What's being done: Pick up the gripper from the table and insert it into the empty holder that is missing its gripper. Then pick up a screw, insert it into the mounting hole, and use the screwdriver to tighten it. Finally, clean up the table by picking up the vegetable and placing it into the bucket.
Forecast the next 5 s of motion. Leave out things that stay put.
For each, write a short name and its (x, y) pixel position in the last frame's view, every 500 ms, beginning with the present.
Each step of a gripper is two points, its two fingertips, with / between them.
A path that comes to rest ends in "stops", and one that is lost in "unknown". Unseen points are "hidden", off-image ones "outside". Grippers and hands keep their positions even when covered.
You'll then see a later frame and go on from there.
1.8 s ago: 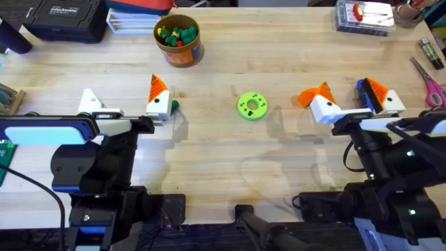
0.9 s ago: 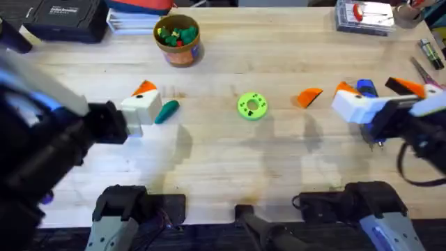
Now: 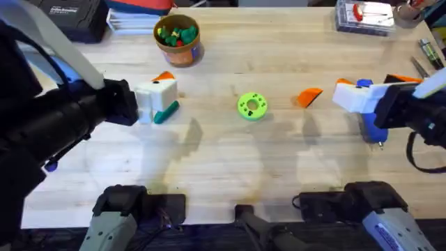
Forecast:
orange gripper finger piece: (309, 97) (309, 97) (309, 97) (309, 97) (309, 97) (309, 97) (309, 97) (309, 97) (309, 97) (309, 98) (321, 75)
left gripper: (79, 77)/(167, 71) (87, 20)/(177, 34) (148, 69)/(218, 97) (172, 86)/(231, 123) (190, 98)/(241, 142) (194, 101)/(243, 147) stops
right gripper: (340, 79)/(387, 75) (340, 79)/(387, 75) (340, 79)/(387, 75) (340, 79)/(387, 75) (340, 79)/(387, 75) (340, 79)/(387, 75) (331, 86)/(376, 82) (309, 103)/(348, 95) (296, 109)/(324, 91) (305, 100)/(311, 96) (318, 77)/(324, 74)

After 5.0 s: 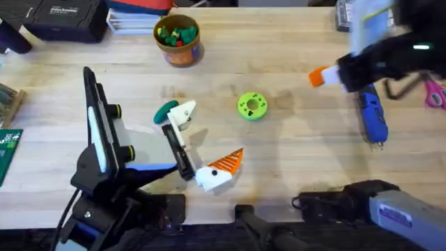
orange gripper finger piece: (321, 75) (289, 85) (257, 94) (228, 106) (213, 111) (215, 109) (210, 113) (205, 117) (201, 115) (191, 107) (190, 105)
left gripper: (195, 101)/(243, 148) (195, 101)/(243, 148) (195, 101)/(243, 148) (195, 101)/(243, 147) (195, 101)/(243, 147) (195, 101)/(243, 148) (195, 101)/(243, 147) (195, 101)/(243, 147) (193, 99)/(242, 145) (185, 96)/(238, 136) (182, 94)/(236, 132)
right gripper: (318, 77)/(324, 74) (286, 88)/(291, 88) (255, 98)/(257, 101) (227, 108)/(230, 112) (214, 111)/(218, 116) (216, 109)/(220, 114) (211, 113)/(215, 117) (206, 116)/(210, 121) (201, 114)/(205, 119) (185, 105)/(190, 111) (183, 103)/(187, 109)

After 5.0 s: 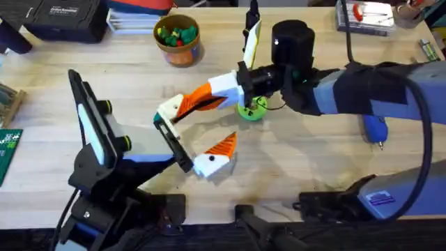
orange gripper finger piece: (190, 105) (189, 104) (190, 106) (195, 110) (199, 113) stops
left gripper: (182, 94)/(236, 132) (180, 93)/(235, 130) (182, 94)/(236, 132) (205, 102)/(240, 140) (220, 109)/(243, 146) stops
right gripper: (183, 103)/(187, 109) (182, 102)/(186, 108) (183, 103)/(188, 109) (189, 100)/(197, 110) (201, 79)/(211, 93) (224, 52)/(238, 70) (235, 93)/(249, 95) (242, 117)/(254, 110) (245, 116)/(252, 111) (243, 108)/(247, 105) (234, 90)/(237, 88)

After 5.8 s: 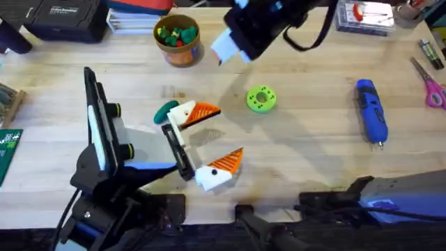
orange gripper finger piece: (200, 114) (200, 114) (200, 114) (200, 114) (200, 114) (200, 114) (200, 114) (200, 114) (202, 117) (205, 122) (211, 130)
small black screw: (220, 63) hidden hidden hidden hidden hidden hidden hidden hidden (191, 123) (195, 132)
left gripper: (221, 109)/(243, 147) (221, 109)/(243, 147) (221, 109)/(243, 147) (221, 109)/(243, 147) (221, 109)/(243, 147) (221, 109)/(243, 147) (221, 109)/(243, 147) (221, 109)/(243, 147) (223, 114)/(241, 144) (225, 119)/(237, 138) (231, 128)/(232, 129)
right gripper: (218, 61)/(222, 61) (201, 86)/(204, 86) (183, 112)/(187, 112) (184, 113)/(187, 113) (184, 114)/(187, 114) (183, 115)/(186, 112) (182, 120)/(184, 108) (180, 125)/(182, 104) (220, 136)/(230, 101) (285, 153)/(297, 107) (294, 129)/(316, 94)

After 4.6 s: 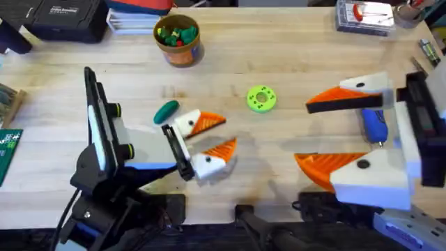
orange gripper finger piece: (206, 123) (211, 130) stops
small black screw: (191, 123) (195, 132) (195, 132) (195, 132) (195, 132) (195, 132) (195, 132) (195, 132) (195, 132) (195, 132) hidden
blue electric screwdriver: (372, 112) (372, 112) (372, 112) (372, 112) (372, 112) (370, 112) (367, 108) (349, 74) (331, 40) (277, 36) (223, 55)
left gripper: (226, 120)/(236, 137) (231, 128)/(232, 129) stops
right gripper: (294, 155)/(306, 107) (294, 123)/(318, 92) (337, 97)/(373, 86) (350, 96)/(387, 93) (349, 101)/(381, 101) (355, 100)/(378, 103) (355, 95)/(378, 98) (342, 57)/(362, 55) (329, 18)/(347, 12) (271, 17)/(295, 0) (210, 54)/(237, 20)

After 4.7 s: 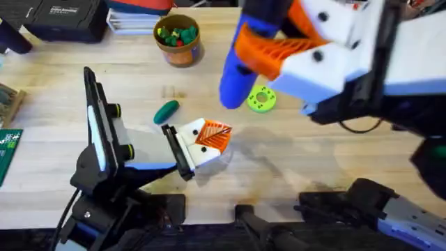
blue electric screwdriver: (252, 43) (198, 65) (185, 70) (184, 69) (181, 71) (181, 72) (184, 71) (191, 63) (201, 48) (211, 34) (274, 26)
right gripper: (241, 28)/(274, 0) (184, 76)/(204, 37) (170, 85)/(187, 44) (169, 84)/(186, 43) (166, 85)/(182, 45) (167, 86)/(182, 46) (169, 86)/(186, 45) (175, 73)/(194, 36) (184, 51)/(205, 19) (192, 29)/(217, 3) (267, 29)/(284, 17)

